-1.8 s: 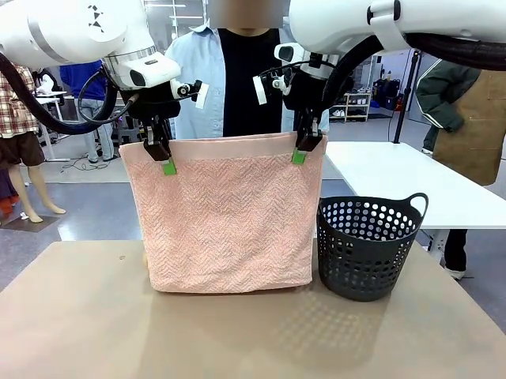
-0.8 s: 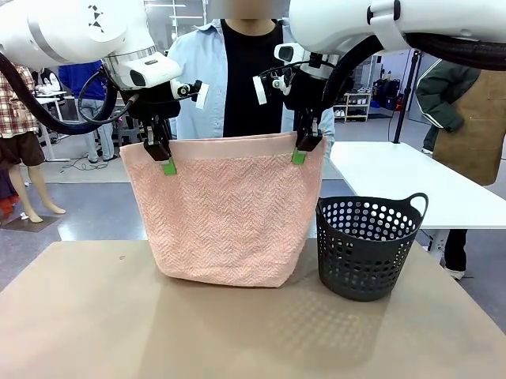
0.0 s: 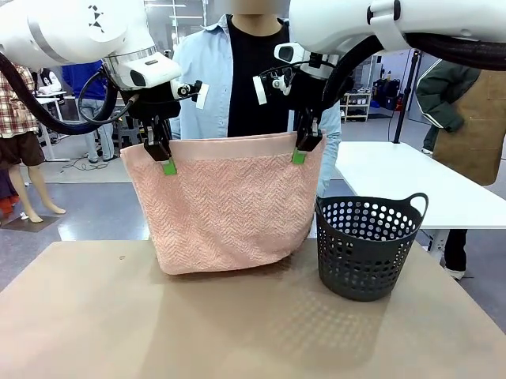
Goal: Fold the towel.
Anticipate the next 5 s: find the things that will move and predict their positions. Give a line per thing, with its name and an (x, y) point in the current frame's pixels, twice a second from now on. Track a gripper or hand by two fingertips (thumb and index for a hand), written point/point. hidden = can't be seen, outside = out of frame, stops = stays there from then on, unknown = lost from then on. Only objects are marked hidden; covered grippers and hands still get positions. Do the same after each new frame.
pink towel: (225, 206) (225, 193) (226, 181) (227, 183) (227, 188) (228, 186) (227, 184) (227, 182) (228, 179) (225, 178) (216, 189)
hand on the left: outside outside (148, 133)/(143, 142) (144, 137)/(130, 149) (136, 142)/(122, 158) (134, 144)/(139, 160) (137, 142)/(143, 156) (134, 142)/(142, 156) (131, 140)/(140, 154) (123, 149)/(130, 161) (117, 176)/(120, 188)
hand on the right: outside (315, 154)/(318, 165) (316, 127)/(320, 135) (318, 124)/(327, 136) (320, 130)/(327, 146) (321, 133)/(315, 147) (319, 135)/(313, 146) (319, 135)/(312, 146) (322, 132)/(313, 146) (320, 143)/(310, 156) (302, 168)/(296, 182)
robot's left gripper: (172, 173)/(173, 172) (172, 173)/(173, 172) (172, 173)/(173, 172) (172, 173)/(173, 172) (172, 173)/(173, 172) (172, 174)/(173, 171) (166, 172)/(173, 152) (155, 139)/(161, 117) (119, 130)/(118, 109) (51, 145)/(36, 129) (11, 164)/outside
robot's right gripper: (296, 162)/(296, 163) (296, 162)/(296, 163) (296, 162)/(296, 163) (296, 162)/(296, 163) (296, 162)/(296, 163) (296, 162)/(296, 163) (294, 147)/(299, 164) (299, 114)/(303, 134) (351, 94)/(352, 113) (416, 107)/(410, 129) (434, 114)/(424, 139)

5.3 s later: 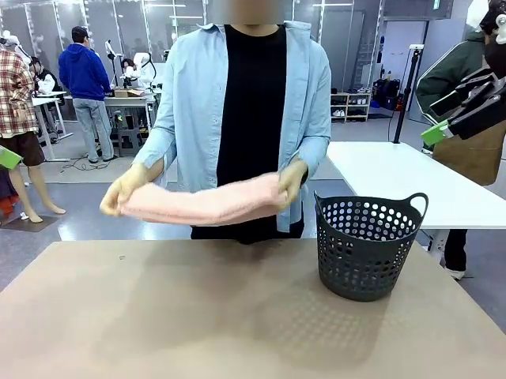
pink towel: (206, 202) (207, 282) (207, 282) (215, 283) (238, 282) (249, 282) (243, 285) (240, 287) stops
hand on the left: (121, 203)/(115, 213) (146, 270)/(128, 281) (149, 264)/(132, 267) (172, 259)/(162, 263) (235, 259)/(234, 268) (270, 247)/(272, 260) (244, 227)/(243, 238) (205, 229)/(201, 235) (196, 238)/(191, 243) stops
hand on the right: (281, 189)/(281, 205) (268, 265)/(288, 277) (266, 258)/(284, 269) (273, 266)/(287, 276) (277, 265)/(288, 276) (275, 266)/(286, 277) (263, 269)/(281, 280) (269, 253)/(285, 263) (305, 222)/(308, 229) (340, 202)/(343, 212) (374, 182)/(377, 195)
robot's left gripper: (13, 164)/outside (12, 164)/outside (12, 164)/outside (12, 164)/outside (12, 164)/outside (12, 164)/outside (12, 164)/outside (12, 164)/outside (27, 150)/(7, 147) (96, 176)/(76, 185) (133, 200)/(117, 216)

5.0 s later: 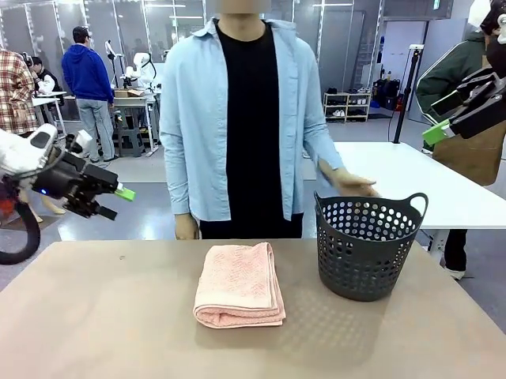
black perforated basket: (367, 246) (358, 235) (344, 208) (343, 180) (353, 164) (382, 141) (382, 146) stops
hand on the left: (197, 237)/(191, 243) (249, 211)/(244, 229) (295, 171)/(294, 202) (295, 156)/(302, 181) (309, 152)/(321, 171) (355, 139)/(367, 149) (377, 135)/(383, 146) (364, 149)/(369, 161) (296, 202)/(294, 209) (289, 209)/(285, 216) (287, 202)/(283, 210)
hand on the right: (374, 182)/(377, 195) (347, 201)/(354, 199) (329, 179)/(337, 181) (312, 157)/(322, 158) (318, 145)/(326, 147) (337, 128)/(348, 131) (352, 139)/(358, 145) (355, 140)/(360, 148) (368, 139)/(366, 146) (364, 149)/(359, 154) (338, 166)/(333, 172)
robot's left gripper: (133, 200)/(117, 216) (158, 233)/(142, 249) (163, 236)/(146, 254) (164, 240)/(147, 257) (186, 249)/(170, 268) (203, 254)/(188, 273) (213, 262)/(198, 281) (221, 270)/(213, 282) (222, 273)/(217, 280) (221, 273)/(219, 276) (221, 273)/(219, 277)

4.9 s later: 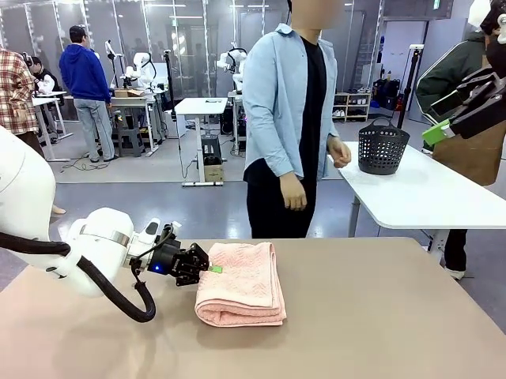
pink towel: (241, 286) (241, 286) (191, 295) (131, 305) (69, 308) (47, 308) (43, 308) (42, 308) (41, 308) (30, 310) (24, 311)
hand on the left: (305, 201)/(300, 209) (215, 206)/(211, 212) (187, 207)/(184, 213) (190, 219)/(187, 226) (213, 229)/(210, 236) (205, 223)/(203, 230) (202, 223)/(200, 230) (202, 225)/(200, 232) (202, 227)/(200, 235) stops
hand on the right: (347, 159)/(342, 166) (301, 192)/(297, 197) (284, 205)/(283, 211) (276, 219)/(278, 225) (295, 231)/(298, 237) (307, 232)/(309, 239) (300, 232)/(303, 238) (290, 232)/(293, 238) (279, 232)/(283, 238) (284, 230)/(288, 236) (288, 229)/(292, 236)
robot's left gripper: (221, 273)/(219, 277) (221, 273)/(219, 277) (190, 276)/(188, 280) (121, 288)/(120, 292) (46, 293)/(45, 297) (21, 294)/(20, 298) (21, 295)/(20, 299) (18, 284)/(11, 302) (19, 277)/(8, 298) (2, 274)/outside outside

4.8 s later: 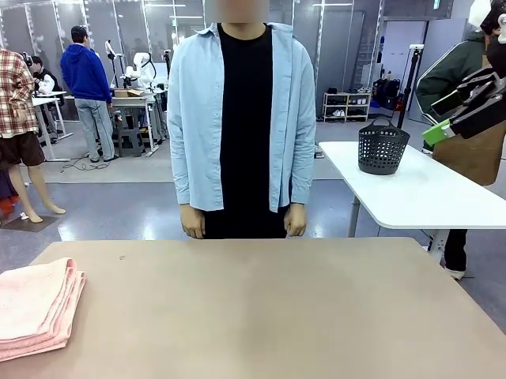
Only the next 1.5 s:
hand on the right: (287, 229)/(291, 235) (290, 230)/(293, 238) (294, 231)/(297, 238) (300, 231)/(303, 237)
robot's left gripper: outside (1, 249)/outside (47, 234)/(19, 224) (58, 235)/(34, 223)

